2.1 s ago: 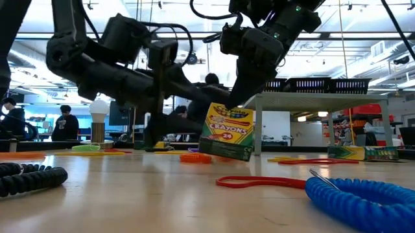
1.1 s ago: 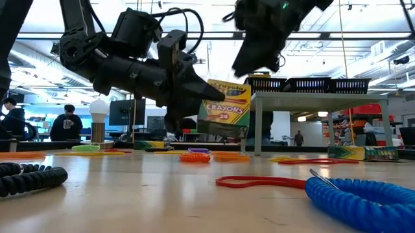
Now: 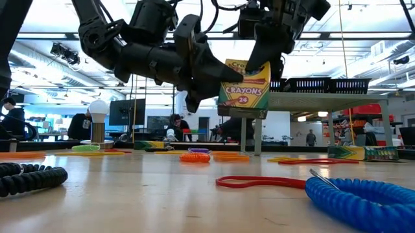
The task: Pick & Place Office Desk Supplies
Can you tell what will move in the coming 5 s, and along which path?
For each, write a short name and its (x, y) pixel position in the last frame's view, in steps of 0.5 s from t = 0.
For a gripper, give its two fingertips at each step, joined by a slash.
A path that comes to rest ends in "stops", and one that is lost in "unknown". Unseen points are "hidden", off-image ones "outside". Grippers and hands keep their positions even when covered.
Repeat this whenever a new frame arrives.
yellow and green crayon box: (244, 89) (256, 46) (263, 63) (260, 77) (261, 80) stops
robot's left gripper: (239, 90)/(241, 81) (221, 64)/(223, 47) (217, 55)/(217, 51) (217, 54)/(217, 52) (217, 53)/(217, 52) (217, 51)/(217, 49) (217, 50)/(218, 48) (218, 50)/(218, 48) (218, 47)/(218, 45) (214, 56)/(215, 56) (183, 82)/(184, 80)
robot's right gripper: (249, 72)/(249, 79) (260, 33)/(260, 38) (264, 54)/(264, 55) (260, 73)/(260, 73) (262, 76)/(261, 76) (263, 77)/(263, 76) (262, 76)/(262, 75) (261, 69)/(262, 67) (269, 55)/(269, 55) (267, 33)/(267, 33) (274, 37)/(274, 38)

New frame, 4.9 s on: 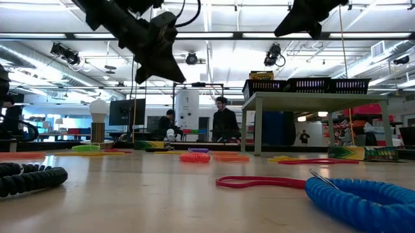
orange coil keychain: (195, 158) (195, 158) (211, 142) (227, 126) (243, 111) (226, 83) (227, 77) (248, 65) (308, 44) (334, 70) hidden
robot's left gripper: (184, 81)/(185, 80) (181, 119)/(187, 113) (185, 157)/(191, 153) (200, 154)/(201, 154) (232, 109)/(232, 108) (215, 86)/(215, 85) (216, 82)/(216, 81) (203, 86)/(204, 72) (194, 93)/(197, 83) stops
robot's right gripper: (275, 35)/(275, 36) (284, 42)/(284, 42) (285, 42)/(285, 42) (285, 41)/(285, 42) (277, 65)/(277, 66) (238, 73)/(247, 88) (224, 72)/(230, 83) (247, 60)/(248, 62) (309, 42)/(310, 43) (333, 73)/(334, 73) (325, 80)/(331, 79)

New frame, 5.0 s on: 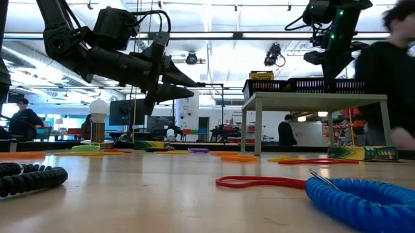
yellow rubber band: (287, 159) (287, 159) (287, 159) (287, 159) (287, 159) (287, 159) (286, 159) (285, 99) (290, 55) (295, 79) hidden
robot's left gripper: (193, 94)/(197, 86) (194, 95)/(196, 86) (186, 106)/(186, 105) (186, 105)/(186, 105) (186, 106)/(186, 106) (186, 107)/(186, 106) (186, 108)/(186, 107) (186, 107)/(186, 107) (187, 109)/(187, 109) (185, 110)/(185, 110) (182, 117)/(182, 117)
robot's right gripper: (325, 80)/(331, 79) (322, 66)/(322, 66) (303, 49)/(303, 49) (281, 67)/(281, 67) (279, 123)/(289, 128) (279, 155)/(291, 157) (282, 160)/(282, 160) (284, 83)/(284, 83) (292, 36)/(292, 36) (295, 78)/(295, 78) (295, 71)/(302, 72)

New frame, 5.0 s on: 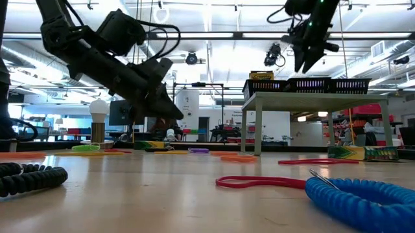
green coil keychain: (86, 148) (86, 148) (86, 148) (86, 148) (85, 148) (94, 144) (145, 122) (196, 99) (230, 86) (238, 88) (238, 85)
robot's left gripper: (182, 117)/(182, 117) (154, 121)/(155, 120) (131, 127)/(138, 124) (92, 129)/(103, 129) (83, 143)/(89, 145) (89, 145)/(89, 145) (145, 110)/(146, 109) (204, 85)/(204, 84) (232, 86)/(232, 84) (236, 83)/(236, 81) (236, 80)/(236, 78)
robot's right gripper: (295, 71)/(302, 72) (286, 42)/(287, 43) (273, 31)/(273, 32) (273, 31)/(273, 32) (273, 31)/(273, 32) (270, 27)/(270, 27) (276, 37)/(276, 37) (270, 60)/(269, 64) (247, 74)/(241, 75) (250, 84)/(245, 84) (247, 88)/(239, 87)

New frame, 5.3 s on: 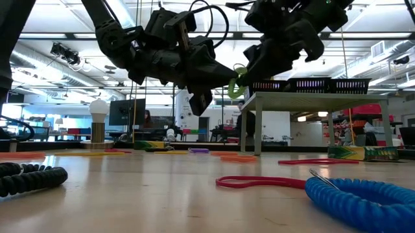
green coil keychain: (238, 83) (244, 87) (299, 54) (335, 52) hidden hidden hidden hidden hidden hidden hidden
yellow rubber band: (89, 153) (89, 153) (89, 153) (89, 153) (89, 153) (89, 153) (89, 153) (89, 153) (89, 153) (90, 153) (106, 145)
robot's left gripper: (235, 80)/(235, 78) (223, 96)/(223, 84) (205, 108)/(207, 106) (204, 109)/(205, 109) (205, 108)/(205, 108) (205, 109)/(205, 108) (198, 105)/(198, 104) (159, 117)/(161, 116) (96, 145)/(105, 144) (98, 154)/(103, 153) (117, 135)/(117, 135)
robot's right gripper: (242, 85)/(239, 86) (253, 88)/(252, 88) (311, 44)/(311, 45) (336, 53)/(337, 53) (345, 74)/(347, 73) (338, 76)/(345, 74) (300, 44)/(300, 44) (262, 37)/(262, 38) stops

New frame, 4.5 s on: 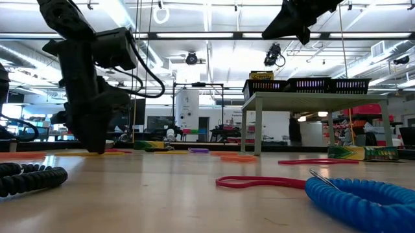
yellow rubber band: (89, 153) (105, 145) (140, 126) (177, 105) (209, 88) (208, 93) (207, 97) (225, 84) (252, 65) (278, 46) (302, 71)
robot's left gripper: (98, 154)/(104, 153) (112, 139)/(113, 139) (178, 98)/(178, 98) (207, 75)/(207, 75) (209, 75)/(209, 75) (210, 78)/(211, 77) (209, 81)/(209, 80) (208, 81)/(208, 81) (195, 105)/(198, 97) stops
robot's right gripper: (262, 37)/(263, 38) (263, 38)/(263, 39) (266, 42)/(267, 43) (270, 40)/(272, 47) (252, 62)/(256, 72) (219, 85)/(222, 83) (212, 96)/(214, 93) (210, 88)/(210, 88) (231, 80)/(232, 80) (279, 38)/(279, 38) (302, 71)/(302, 71)

